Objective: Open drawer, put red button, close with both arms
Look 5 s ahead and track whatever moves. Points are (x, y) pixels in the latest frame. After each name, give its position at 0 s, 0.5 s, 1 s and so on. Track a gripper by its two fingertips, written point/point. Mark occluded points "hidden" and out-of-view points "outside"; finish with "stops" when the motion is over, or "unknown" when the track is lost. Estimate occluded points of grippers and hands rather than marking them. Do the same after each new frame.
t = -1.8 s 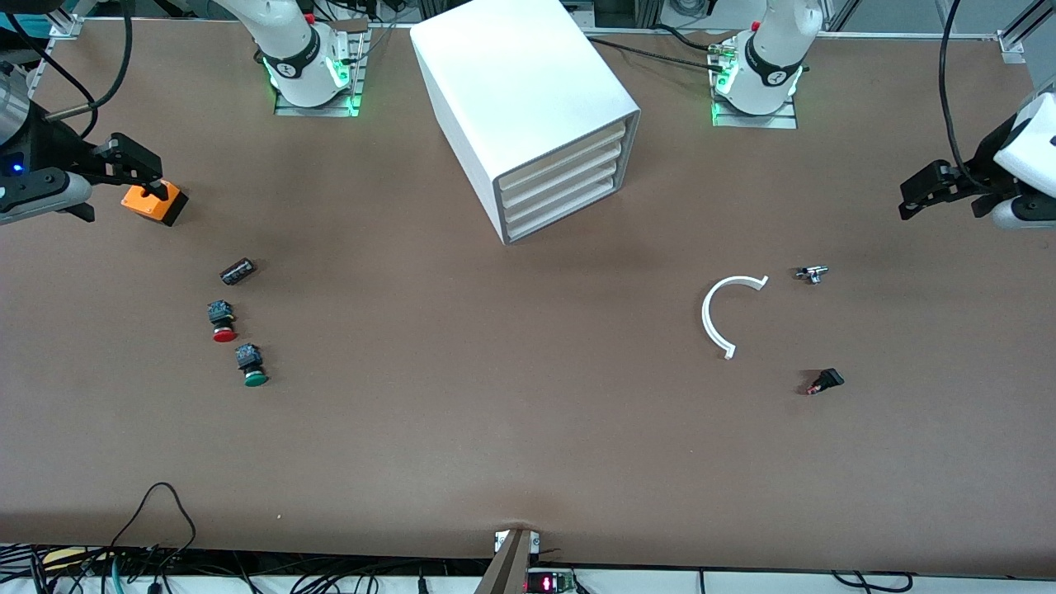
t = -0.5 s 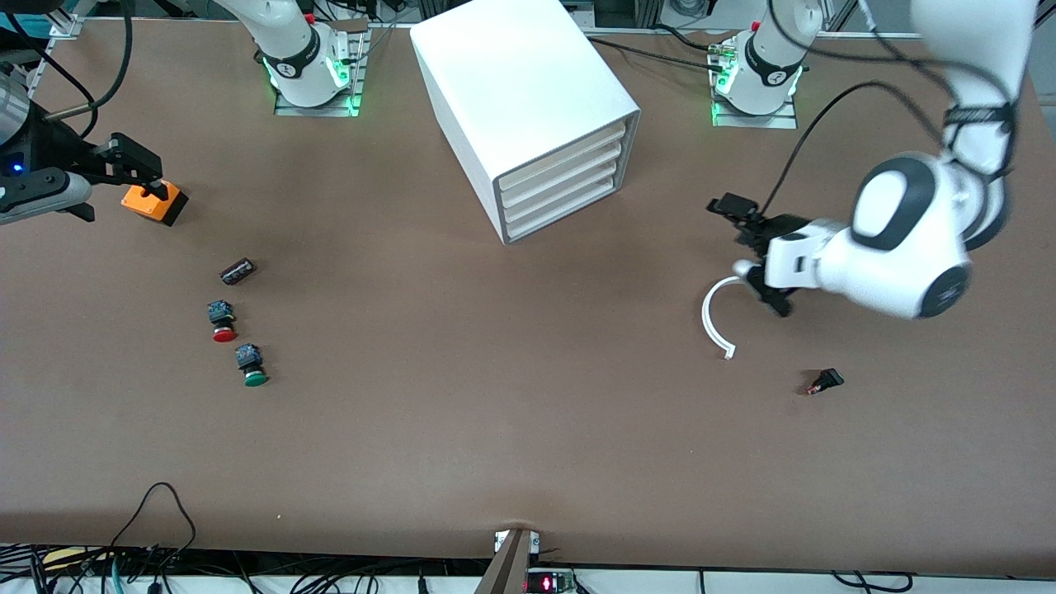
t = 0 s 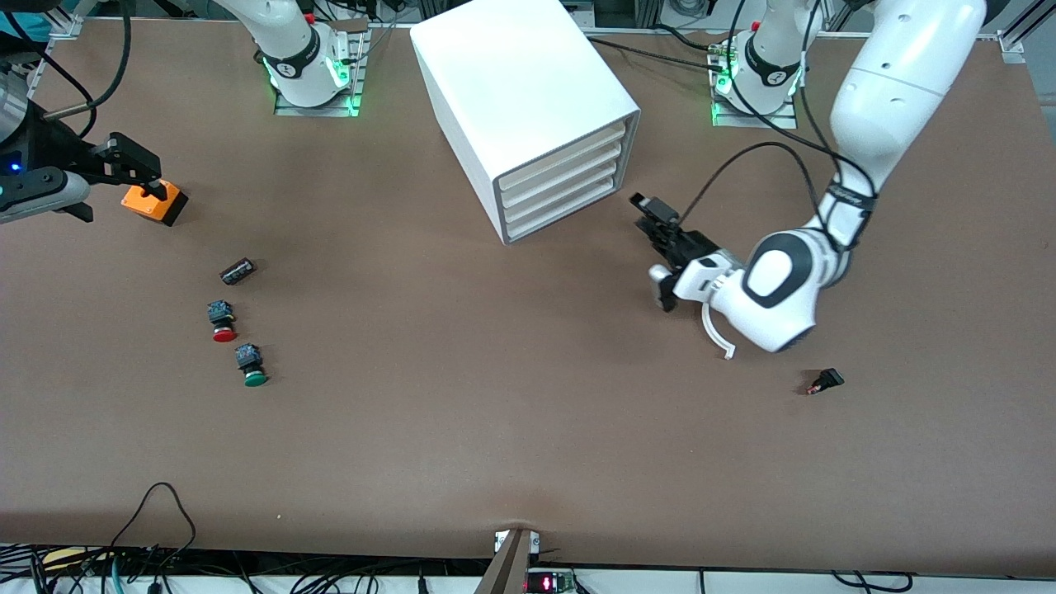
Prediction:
white drawer: (544, 148) (544, 148) (544, 148) (547, 153) (557, 169) (568, 184) (575, 193) stops
robot's left gripper: (632, 197)/(637, 219) (578, 175)/(582, 191) (552, 164)/(556, 177) (546, 170)/(547, 172) (561, 190)/(561, 192) (577, 215)/(578, 217) (595, 221)/(601, 229) (686, 252)/(703, 268) (774, 264)/(804, 288) (806, 273)/(850, 304) (803, 271)/(853, 302)
robot's right gripper: (94, 216)/(162, 197) (104, 236)/(170, 217) (126, 260)/(189, 242) (179, 291)/(230, 268) (178, 319)/(220, 294) (195, 328)/(236, 306) (195, 337)/(231, 314) (205, 332)/(234, 314) (214, 328)/(229, 318) (211, 323)/(228, 313) (350, 284)/(372, 278)

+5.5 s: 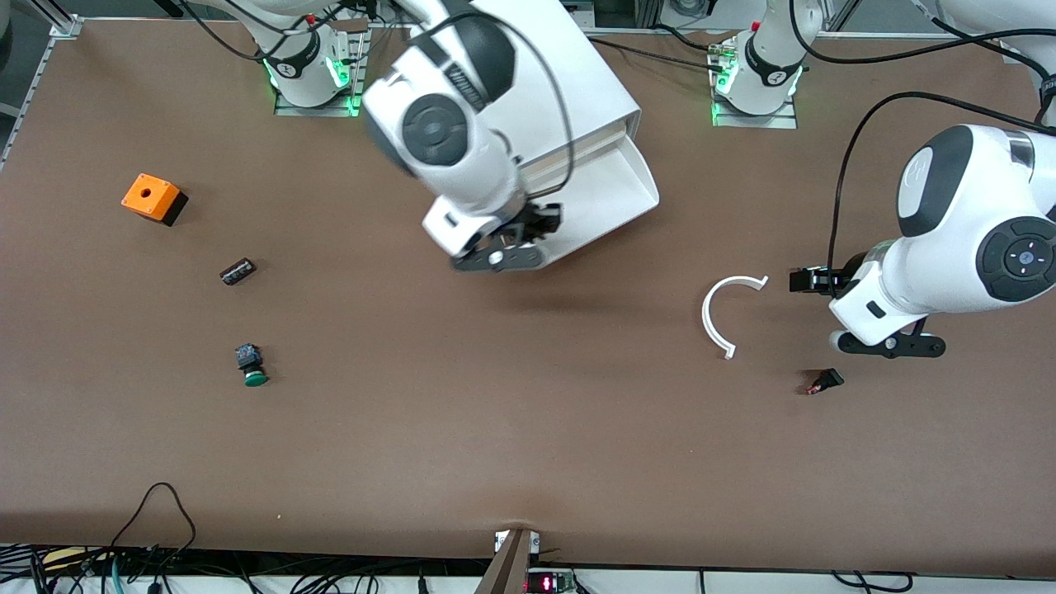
red push button: hidden hidden (574, 205) (573, 205) (567, 209) (555, 200) (543, 183) hidden hidden hidden hidden
white drawer: (576, 195) (576, 195) (576, 195) (576, 195) (576, 195) (567, 183) (553, 162) (548, 155) stops
robot's left gripper: (798, 286)/(857, 288) (759, 296)/(813, 288) (682, 291)/(730, 275) (639, 284)/(680, 264) (628, 280)/(667, 258) (583, 251)/(621, 228) (540, 211)/(579, 191) (529, 209)/(568, 190) (557, 251)/(599, 233) (617, 279)/(664, 266) (738, 274)/(793, 266)
robot's right gripper: (519, 235)/(541, 234) (562, 206)/(584, 208) (562, 202)/(582, 204) (556, 204)/(583, 208) (513, 211)/(563, 222) (467, 209)/(525, 213) (338, 236)/(402, 234) (214, 252)/(277, 240) (172, 237)/(232, 220) (156, 231)/(218, 215) (148, 233)/(212, 216)

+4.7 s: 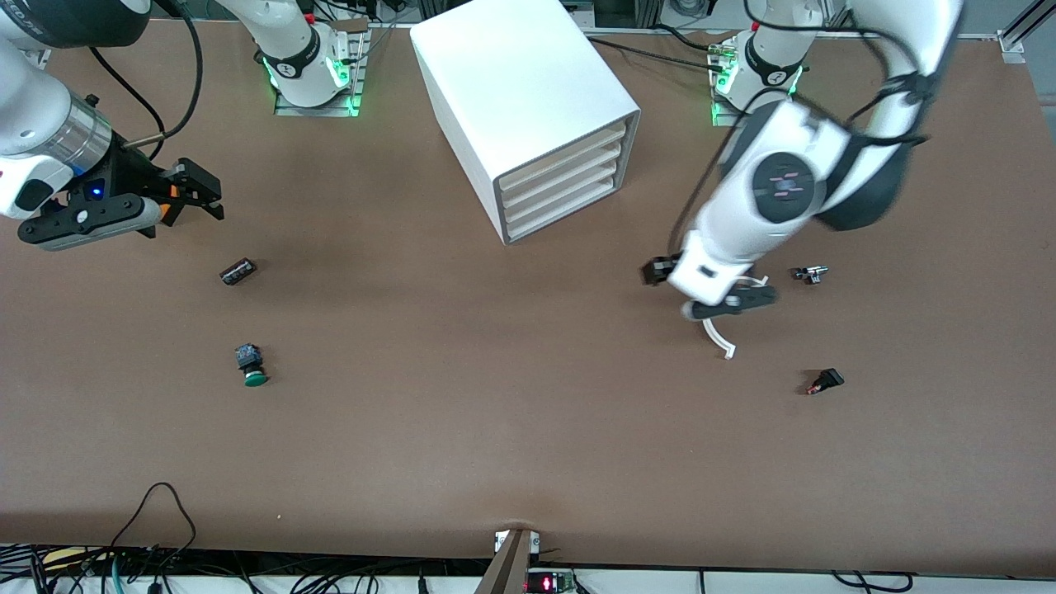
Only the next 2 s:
robot's left gripper: (652, 280)/(702, 269) (761, 269)/(817, 262) (838, 258)/(897, 254) (894, 251)/(955, 248) (911, 242)/(976, 241)
robot's right gripper: (155, 232)/(218, 215) (147, 232)/(211, 215) (140, 230)/(205, 213) (130, 231)/(196, 216) (128, 232)/(194, 216)

